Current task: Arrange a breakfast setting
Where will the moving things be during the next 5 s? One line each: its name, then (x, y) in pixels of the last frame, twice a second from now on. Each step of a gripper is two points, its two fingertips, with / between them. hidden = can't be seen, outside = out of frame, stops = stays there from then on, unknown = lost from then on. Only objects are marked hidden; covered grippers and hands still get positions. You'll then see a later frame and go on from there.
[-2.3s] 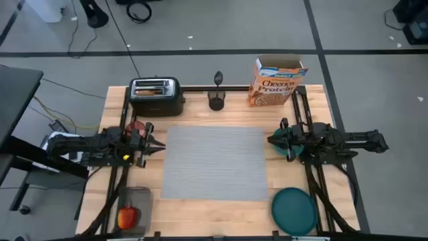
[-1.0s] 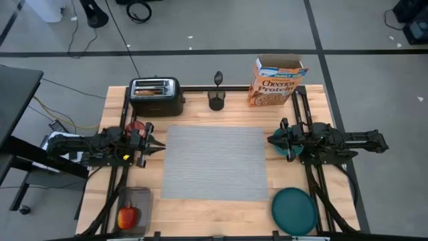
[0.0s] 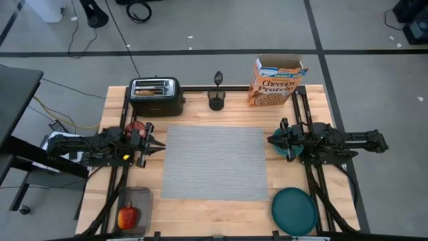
green bowl: (288, 142) (288, 142) (288, 142) (288, 142) (288, 142) (288, 142) (288, 142) (288, 141) (275, 134) (242, 133) (219, 148)
robot's left gripper: (166, 146)/(166, 148) (166, 146)/(166, 148) (166, 146)/(166, 148) (166, 145)/(165, 148) (159, 132)/(158, 133) (156, 121)/(155, 123) (169, 122)/(165, 128) (164, 118)/(159, 125) (154, 116)/(150, 124) stops
robot's right gripper: (267, 140)/(266, 138) (271, 123)/(271, 122) (275, 108)/(275, 108) (266, 105)/(267, 105) (268, 128)/(276, 125) (266, 136)/(276, 133) (270, 147)/(278, 145) (271, 146)/(274, 145) (270, 140)/(270, 140) (243, 150)/(243, 150) (223, 166)/(223, 166)

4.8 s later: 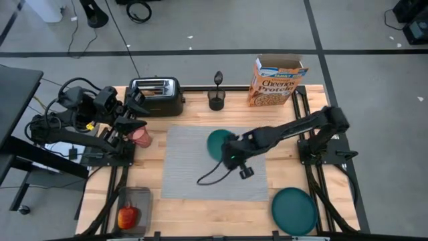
green bowl: (223, 145) (213, 153) (213, 153) (213, 153) stops
robot's right gripper: (228, 162)/(228, 162) (224, 167)/(224, 166) (225, 165)/(223, 163) (233, 166)/(230, 160) (246, 163)/(246, 157) (251, 158)/(251, 152) (254, 157)/(254, 151) (254, 153)/(254, 147) (250, 162)/(250, 156) (242, 164)/(243, 158) (244, 157)/(246, 151)

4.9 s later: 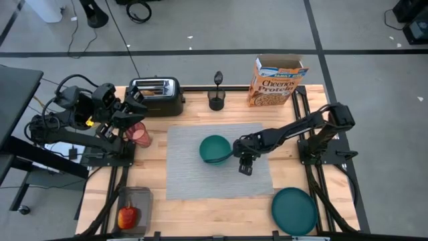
green bowl: (215, 150) (215, 150) (214, 151) (215, 152) (215, 152) (215, 152) (220, 152) (223, 154) (223, 150) (220, 150) (218, 149)
robot's right gripper: (240, 163)/(241, 158) (251, 146)/(253, 141) (250, 150)/(252, 145) (231, 139)/(235, 136) (227, 149)/(231, 146) (227, 147)/(228, 147) (233, 148)/(233, 148) (234, 146)/(235, 146) (233, 141)/(234, 141) (231, 144)/(232, 144) (230, 144)/(232, 144)

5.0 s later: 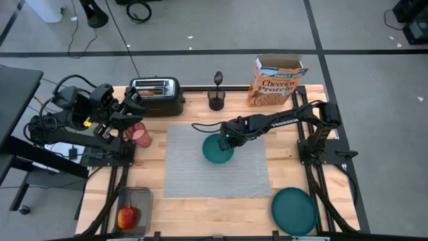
teal plate: (294, 212) (294, 212) (294, 212) (294, 212) (294, 212) (266, 203) (233, 196) (199, 188) (185, 180) (187, 177) (187, 176)
robot's left gripper: (148, 112)/(143, 118) (148, 112)/(144, 119) (149, 133)/(142, 139) (163, 170)/(156, 177) (182, 187)/(176, 193) (180, 188)/(177, 192) (168, 182)/(164, 186) (168, 175)/(166, 179) (170, 172)/(167, 176) (170, 172)/(167, 175) (166, 168)/(163, 172)
robot's right gripper: (230, 144)/(232, 144) (231, 141)/(236, 139) (249, 178)/(255, 176) (266, 215)/(273, 214) (271, 214)/(275, 213) (273, 205)/(273, 204) (241, 216)/(241, 216) (210, 203)/(209, 202) (203, 184)/(202, 184) (205, 186)/(204, 185) (205, 185)/(201, 181)

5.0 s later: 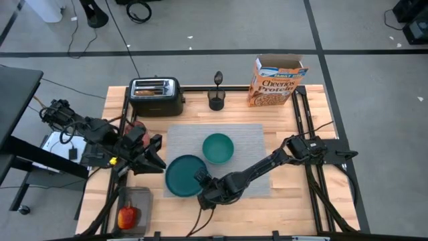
robot's left gripper: (166, 168)/(163, 172) (169, 153)/(167, 157) (150, 101)/(155, 108) (145, 91)/(149, 97) (144, 85)/(147, 92) (145, 89)/(146, 95) (143, 90)/(145, 95) (142, 87)/(144, 93) (142, 89)/(145, 97) stops
robot's right gripper: (205, 185)/(201, 181) (206, 187)/(204, 180) (207, 176)/(209, 168) (199, 162)/(202, 154) (216, 137)/(218, 130) (251, 114)/(251, 106) (250, 119)/(250, 112) (249, 116)/(250, 109) (249, 117)/(250, 110) (248, 114)/(249, 107) (247, 111)/(248, 105)

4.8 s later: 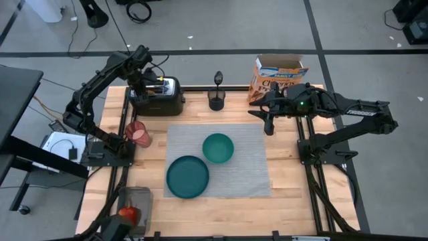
slice of toast: (146, 95) (146, 95) (146, 95) (146, 95) (146, 95) (146, 95) (146, 94) (146, 89) (152, 95) (168, 127) (185, 160)
robot's left gripper: (143, 92)/(144, 95) (140, 90)/(141, 93) (140, 90)/(141, 93) (142, 88)/(143, 93) (143, 90)/(144, 94) (143, 91)/(144, 94) (143, 92)/(143, 93) (143, 87)/(143, 88) (150, 77)/(151, 78) (169, 116)/(169, 117) (185, 158)/(185, 159)
robot's right gripper: (247, 111)/(248, 104) (243, 114)/(244, 107) (240, 114)/(241, 107) (240, 114)/(241, 108) (240, 116)/(241, 109) (241, 113)/(243, 106) (243, 105)/(244, 98) (243, 102)/(245, 95) (242, 99)/(244, 92) (233, 102)/(235, 92) (234, 112)/(234, 102)

